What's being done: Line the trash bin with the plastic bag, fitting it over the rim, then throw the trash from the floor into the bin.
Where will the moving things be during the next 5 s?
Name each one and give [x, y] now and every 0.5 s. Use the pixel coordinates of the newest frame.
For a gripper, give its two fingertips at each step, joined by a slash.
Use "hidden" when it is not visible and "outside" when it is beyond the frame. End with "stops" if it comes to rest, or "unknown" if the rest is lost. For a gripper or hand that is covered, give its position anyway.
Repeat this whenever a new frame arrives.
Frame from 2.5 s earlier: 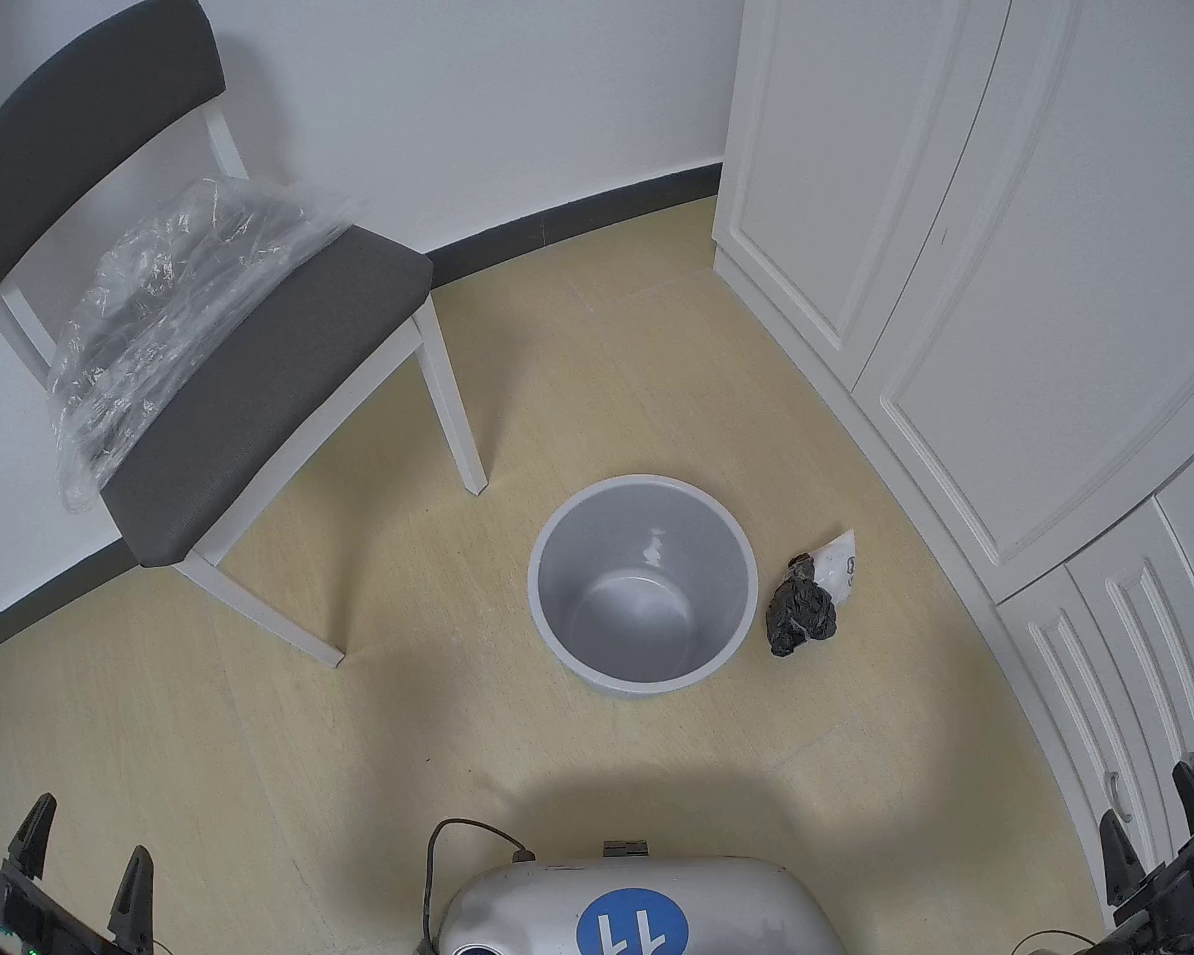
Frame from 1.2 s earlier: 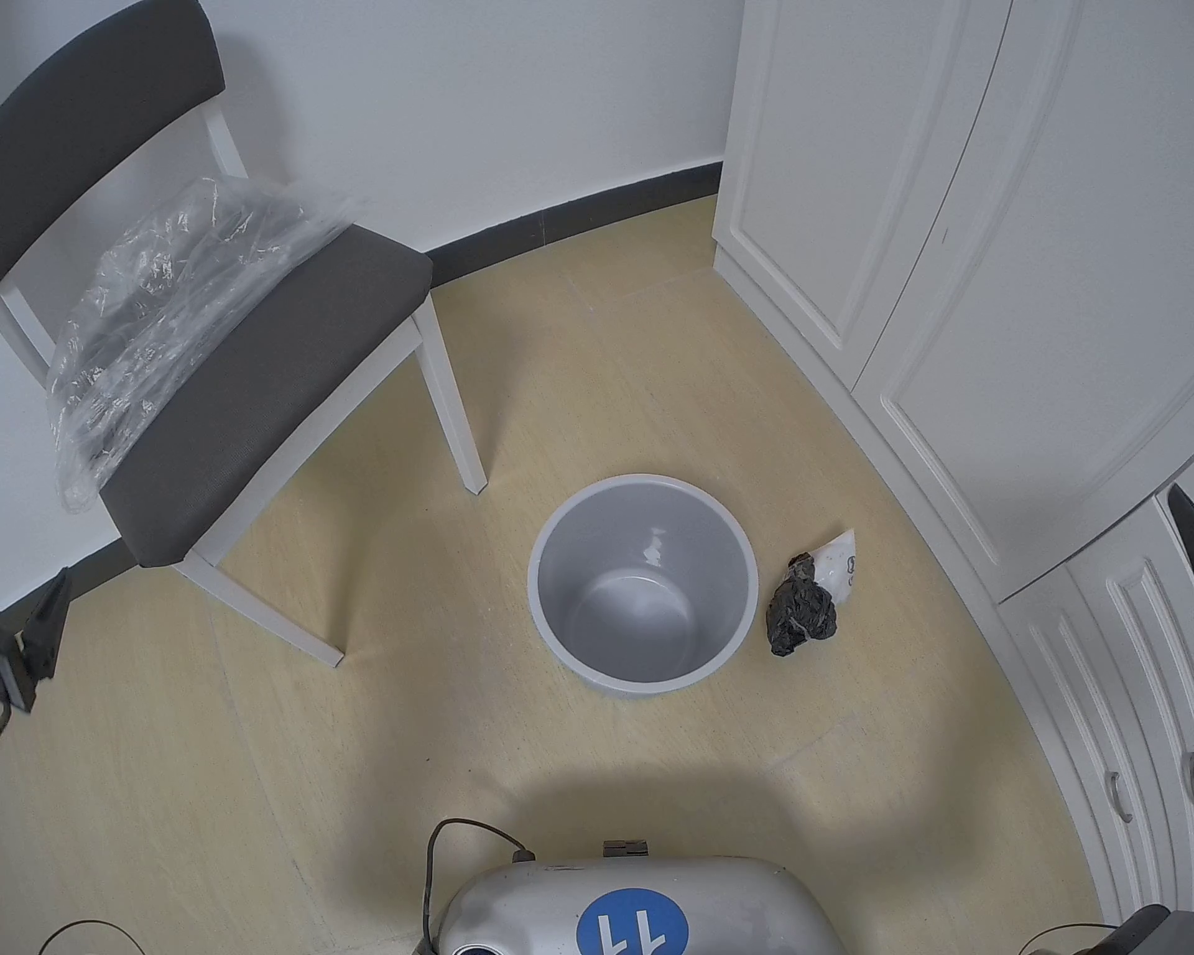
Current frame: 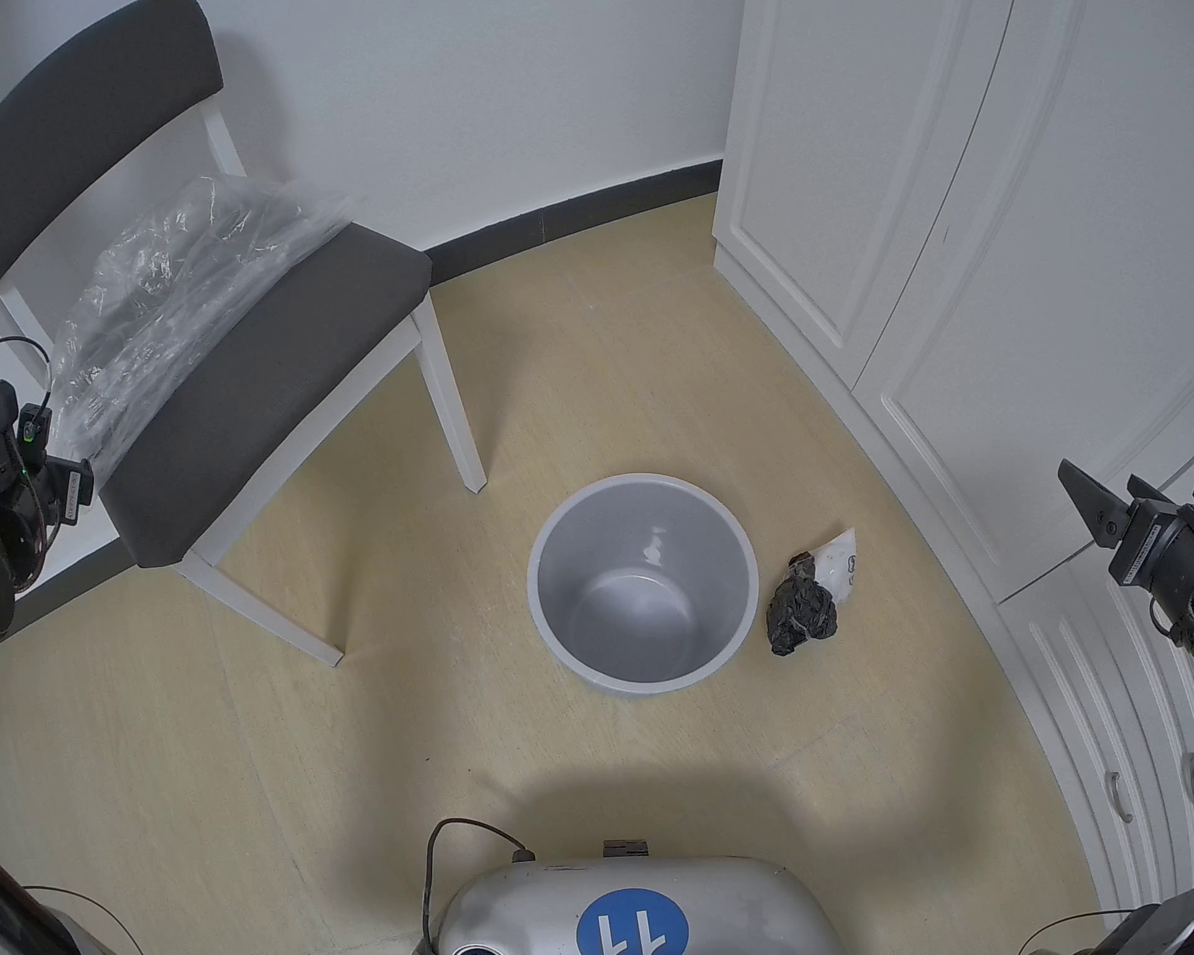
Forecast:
clear plastic bag: [183, 321] [186, 326] [189, 331] [192, 336] [225, 391] [262, 452] [313, 528] [361, 583] [382, 668] [383, 701] [391, 713]
robot's left gripper: [10, 451]/[82, 469] [22, 453]/[89, 463] [65, 455]/[70, 455] [111, 448]/[116, 449] [141, 450]/[145, 451] [166, 552]/[170, 556] [200, 618]/[203, 624] [191, 604]/[193, 610] [217, 637]/[219, 644] [222, 665]/[224, 674] [237, 728]/[238, 739]
robot's right gripper: [1067, 467]/[1132, 481] [1062, 469]/[1127, 486] [1061, 470]/[1126, 486] [1038, 480]/[1108, 495] [958, 498]/[1040, 513] [888, 499]/[967, 522] [846, 530]/[929, 545] [796, 531]/[880, 541] [760, 584]/[851, 581] [707, 610]/[800, 604] [661, 616]/[749, 622]

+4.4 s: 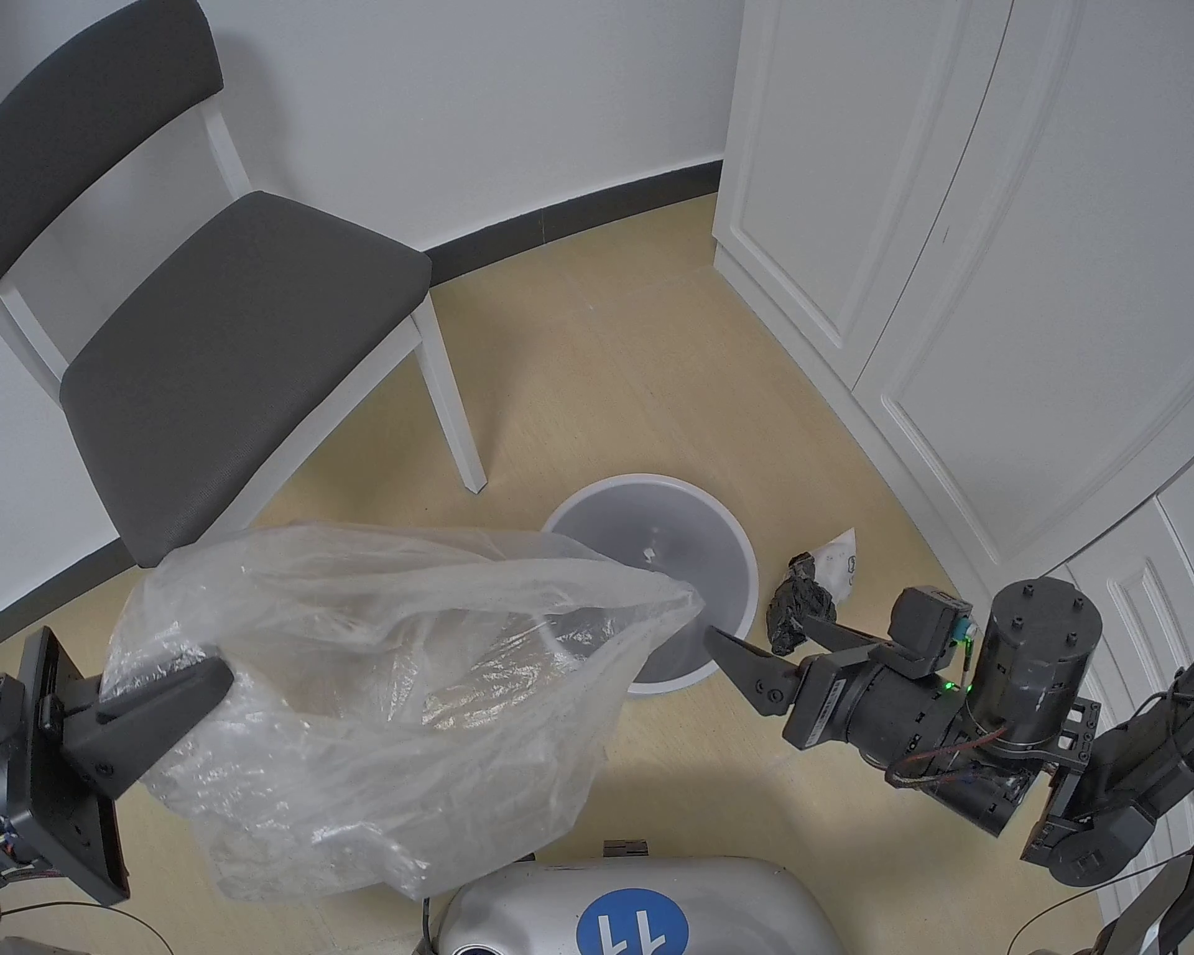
clear plastic bag: [382, 699] [386, 707] [410, 737] [401, 771] [394, 794] [399, 796] [401, 789] [395, 787] [385, 790] [375, 792] [422, 785]
robot's left gripper: [224, 661]/[226, 670] [229, 706]/[231, 717] [261, 772]/[263, 783] [257, 771]/[258, 781] [249, 764]/[250, 775] [261, 773]/[262, 784] [253, 816]/[253, 829] [228, 866]/[227, 879] [229, 872]/[228, 886] [149, 847]/[144, 862] [122, 836]/[116, 850]
robot's right gripper: [712, 634]/[807, 623] [672, 615]/[761, 616] [675, 619]/[767, 614] [674, 646]/[767, 634] [655, 754]/[750, 714] [644, 793]/[741, 738] [675, 731]/[763, 702] [680, 700]/[764, 685] [685, 673]/[770, 656] [673, 706]/[756, 687] [673, 723]/[749, 705]

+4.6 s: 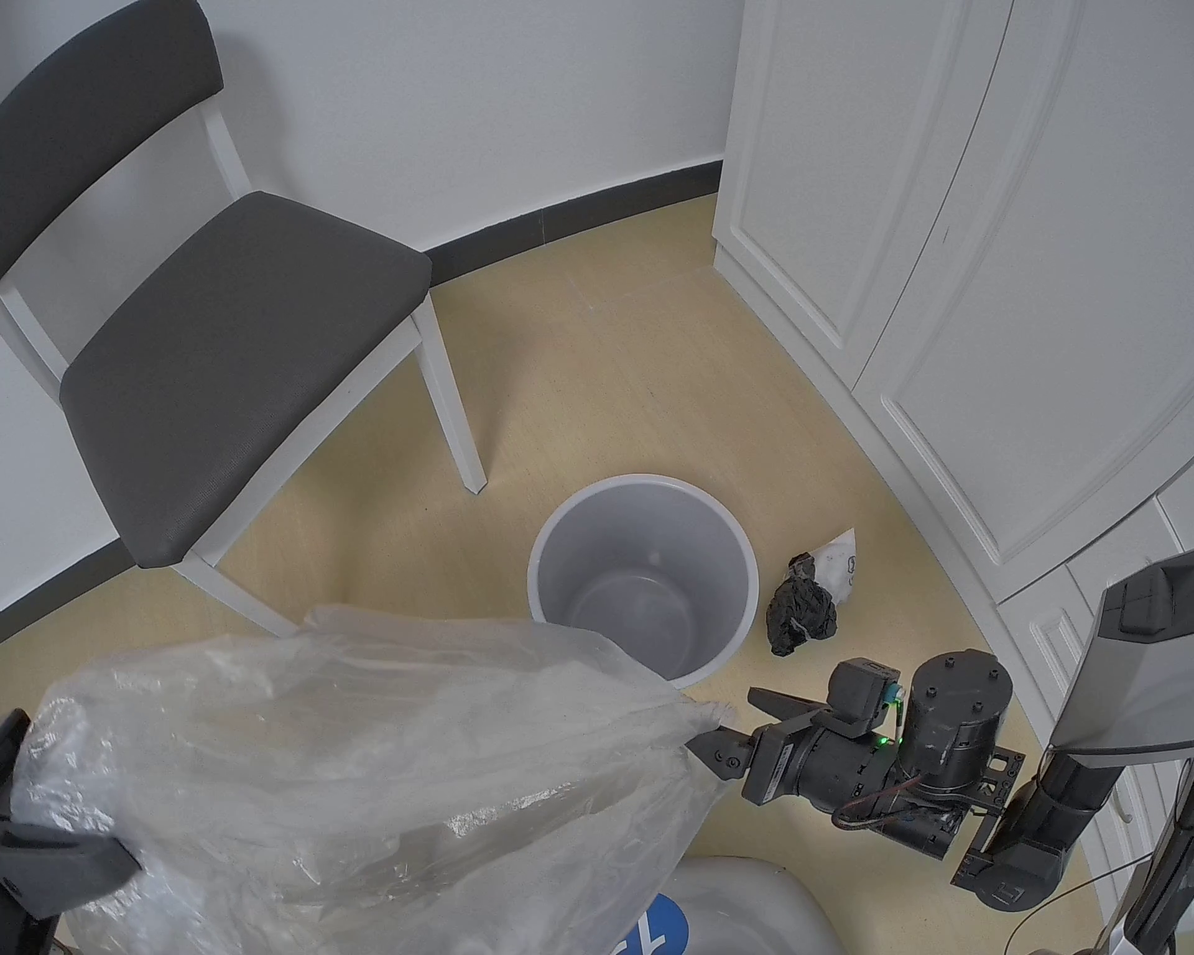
clear plastic bag: [373, 793] [434, 783] [495, 773] [544, 742] [576, 682] [577, 700] [571, 738] [568, 726] [569, 696] [574, 700] [619, 669]
robot's left gripper: [134, 839]/[128, 854] [125, 838]/[119, 852] [243, 866]/[240, 879] [349, 872]/[352, 880] [304, 743]/[309, 748] [324, 757]/[330, 762] [351, 863]/[353, 871] [309, 809]/[313, 816] [243, 711]/[248, 717] [240, 697]/[245, 703] [365, 624]/[371, 631]
robot's right gripper: [670, 714]/[752, 694] [683, 720]/[741, 706] [737, 647]/[741, 646] [804, 555]/[808, 555] [843, 516]/[847, 515] [858, 518]/[863, 517] [846, 547]/[850, 545] [857, 545]/[861, 543] [907, 621]/[911, 618] [941, 634]/[946, 630] [888, 569]/[892, 565]

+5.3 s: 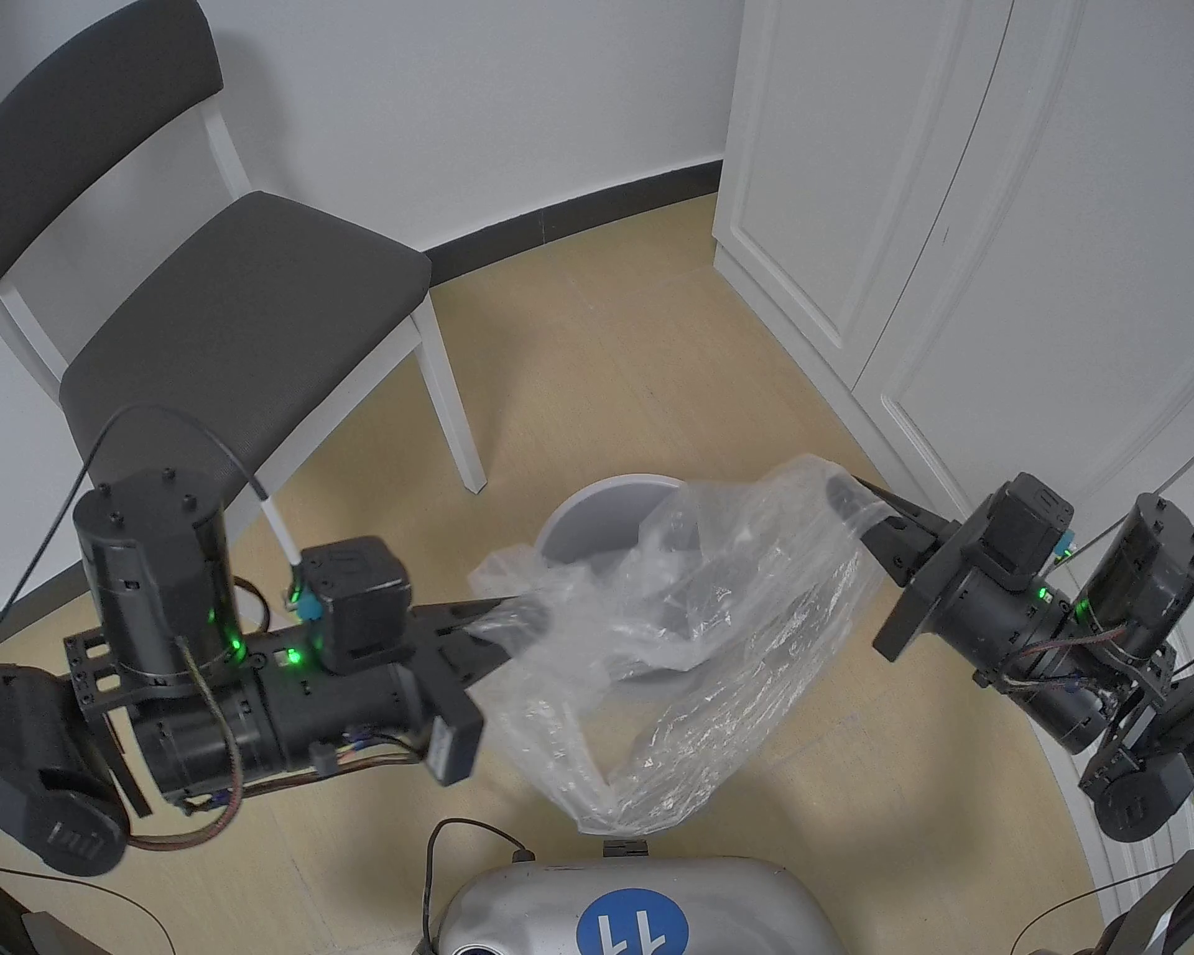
clear plastic bag: [675, 634] [689, 649] [694, 630] [707, 590] [705, 584] [685, 595] [688, 589] [675, 584] [675, 610] [675, 632] [674, 643]
robot's left gripper: [540, 612]/[546, 619] [733, 597]/[739, 602] [710, 526]/[716, 529] [697, 466]/[702, 469] [674, 496]/[680, 498] [624, 509]/[629, 511] [605, 500]/[609, 500] [546, 528]/[550, 528] [510, 614]/[514, 614] [488, 660]/[493, 661] [478, 673]/[482, 675]
robot's right gripper: [834, 488]/[838, 485] [734, 549]/[739, 547] [748, 535]/[752, 533] [769, 501]/[773, 500] [763, 522]/[767, 521] [738, 539]/[742, 537] [764, 507]/[767, 507] [799, 507]/[802, 508] [842, 549]/[846, 548] [868, 595]/[871, 593] [883, 614]/[887, 612]

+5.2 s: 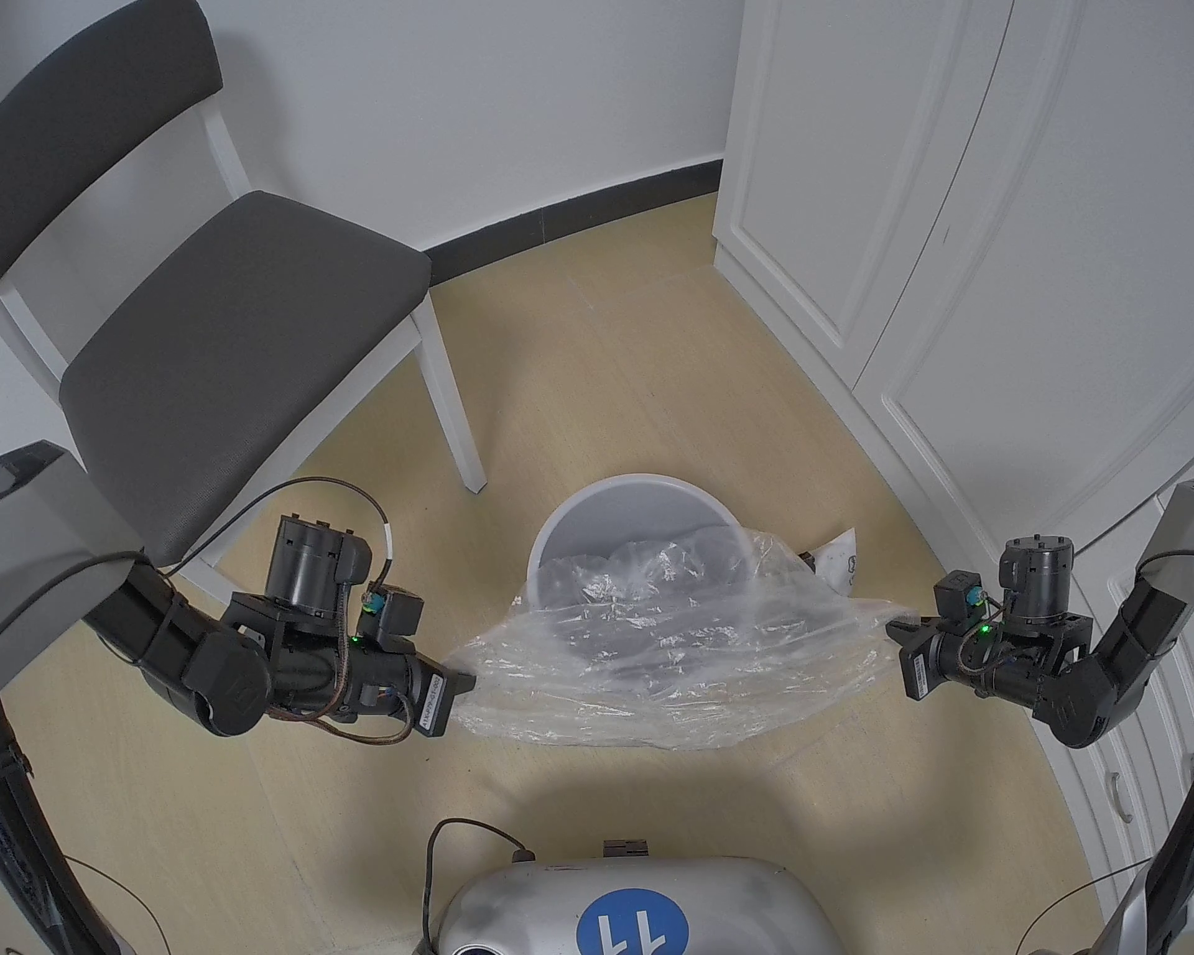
robot's left gripper: [468, 682]/[472, 684] [470, 701]/[474, 703] [496, 660]/[500, 662] [497, 638]/[501, 640] [497, 638]/[501, 640] [496, 640]/[501, 642] [496, 638]/[501, 640] [496, 641]/[503, 644] [462, 629]/[540, 666] stops
robot's right gripper: [890, 627]/[894, 625] [883, 637]/[886, 634] [860, 612]/[863, 609] [844, 630]/[849, 627] [813, 664]/[853, 617] [872, 619]/[912, 585] [818, 544]/[873, 494] [710, 560]/[781, 477] [642, 707]/[684, 607] [641, 676]/[683, 583] [653, 600]/[655, 595]

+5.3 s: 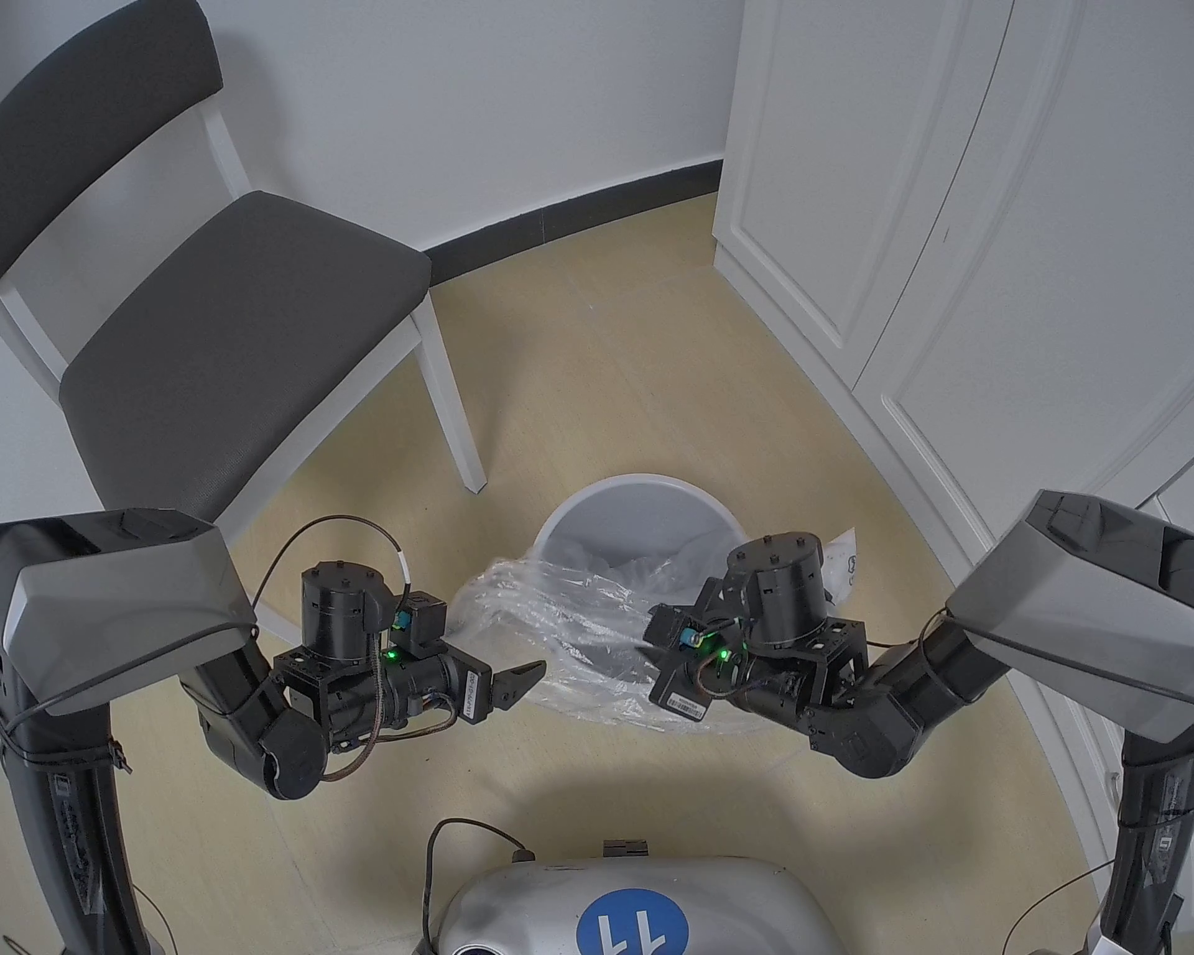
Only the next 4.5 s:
clear plastic bag: [659, 634] [655, 636] [645, 625] [641, 596] [637, 577] [639, 595] [655, 588] [646, 571] [640, 583] [638, 588]
robot's left gripper: [464, 631]/[541, 669] [463, 631]/[541, 668] [464, 631]/[541, 669] [463, 627]/[541, 664] [464, 619]/[542, 657] [467, 616]/[545, 653] [471, 601]/[549, 636] [471, 591]/[550, 625] stops
robot's right gripper: [641, 640]/[653, 615] [618, 660]/[667, 568] [641, 570]/[644, 566] [644, 432]/[648, 429] [636, 430]/[658, 417] [621, 462]/[705, 414] [670, 451]/[762, 416] [632, 407]/[719, 384] [632, 466]/[718, 439] [659, 520]/[745, 474]

